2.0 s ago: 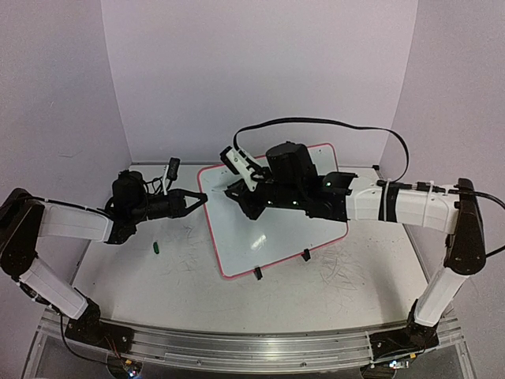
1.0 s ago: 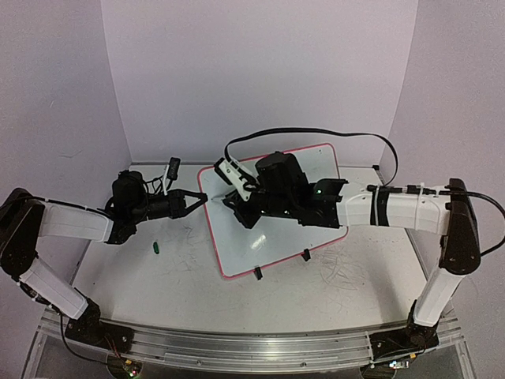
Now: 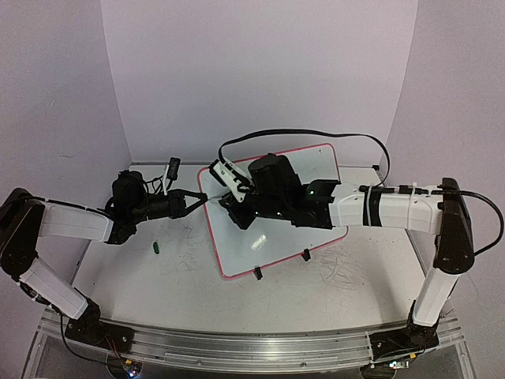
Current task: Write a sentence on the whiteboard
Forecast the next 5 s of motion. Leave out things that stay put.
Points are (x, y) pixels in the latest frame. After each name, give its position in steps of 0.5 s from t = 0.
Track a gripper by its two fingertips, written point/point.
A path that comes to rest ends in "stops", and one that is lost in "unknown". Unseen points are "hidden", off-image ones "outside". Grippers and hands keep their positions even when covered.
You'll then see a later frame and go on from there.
robot's right gripper: (223, 201)/(224, 200) (225, 209)/(226, 207) (226, 202)/(228, 201) (229, 201)/(230, 199) (228, 203)/(229, 201) (224, 208)/(226, 207) (227, 205)/(229, 203) (228, 203)/(230, 201) (229, 202)/(231, 201) (227, 207)/(229, 206) (225, 211)/(227, 210)

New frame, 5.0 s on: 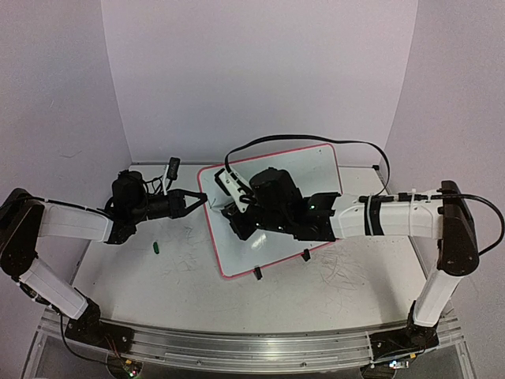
white marker with green tip: (223, 211) (225, 220) (227, 220) (234, 207) (232, 211) (232, 213) (233, 218) (234, 220) (233, 216) (232, 213) (236, 210)
robot's right gripper: (225, 211)/(227, 210) (227, 221)/(228, 219) (231, 218)/(232, 217) (233, 209)/(235, 207) (233, 213)/(235, 212) (233, 213)/(235, 212) (234, 221)/(235, 220) (236, 220)/(238, 218) (236, 215)/(238, 214) (234, 214)/(235, 212) (241, 208)/(243, 207)

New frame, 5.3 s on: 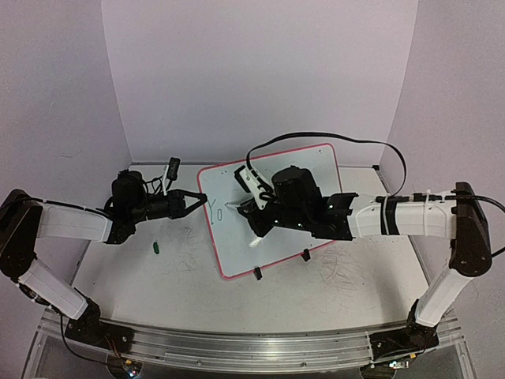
white marker with green tip: (238, 208) (238, 209) (238, 216) (238, 220) (240, 211) (241, 212) (247, 220) (247, 209) stops
robot's right gripper: (240, 209)/(242, 208) (240, 210)/(242, 209) (240, 217)/(242, 216) (241, 220)/(243, 219) (242, 211)/(244, 210) (243, 210)/(245, 209) (248, 222)/(250, 221) (249, 209)/(250, 208) stops

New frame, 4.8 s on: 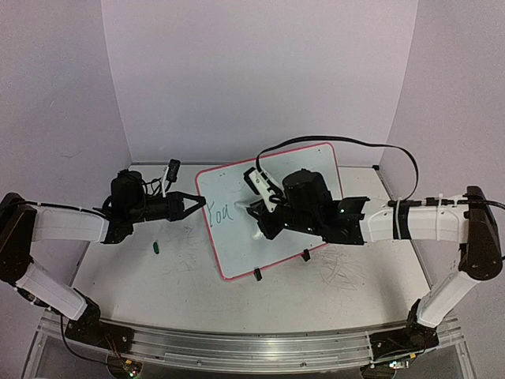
white marker with green tip: (248, 208) (248, 206) (245, 206) (243, 206) (245, 208) (248, 210) (246, 210) (245, 209) (245, 210) (245, 213) (245, 220)
robot's right gripper: (249, 210)/(251, 208) (249, 207)/(251, 205) (247, 208)/(249, 207) (244, 206)/(246, 205) (244, 213)/(245, 212) (251, 211)/(252, 210) (247, 212)/(249, 210) (248, 210)/(249, 209) (248, 210)/(249, 209) (247, 212)/(249, 210) (247, 224)/(249, 222)

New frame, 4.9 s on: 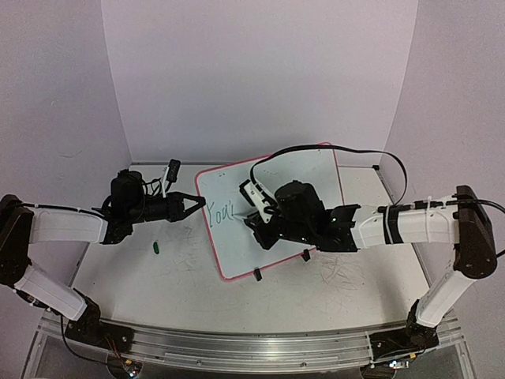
white marker with green tip: (245, 220) (245, 222) (247, 211) (250, 214) (251, 216) (252, 213) (251, 211) (252, 216) (257, 213) (261, 203) (268, 204)
robot's right gripper: (248, 220)/(249, 219) (248, 225)/(249, 223) (249, 210)/(251, 209) (253, 216)/(254, 215) (253, 217)/(255, 216) (255, 213)/(257, 211) (253, 211)/(255, 210) (253, 220)/(255, 219) (261, 211)/(262, 210) (264, 204)/(265, 203) (270, 208)/(271, 206)

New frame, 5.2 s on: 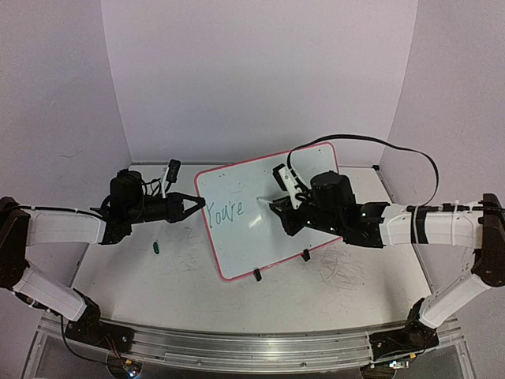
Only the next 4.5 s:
robot's right gripper: (271, 206)/(273, 205) (270, 209)/(272, 208) (270, 207)/(272, 205) (264, 210)/(266, 209) (266, 215)/(268, 214) (269, 210)/(270, 209) (269, 207)/(271, 206) (275, 207)/(277, 206) (278, 200)/(280, 199) (281, 202)/(282, 201)

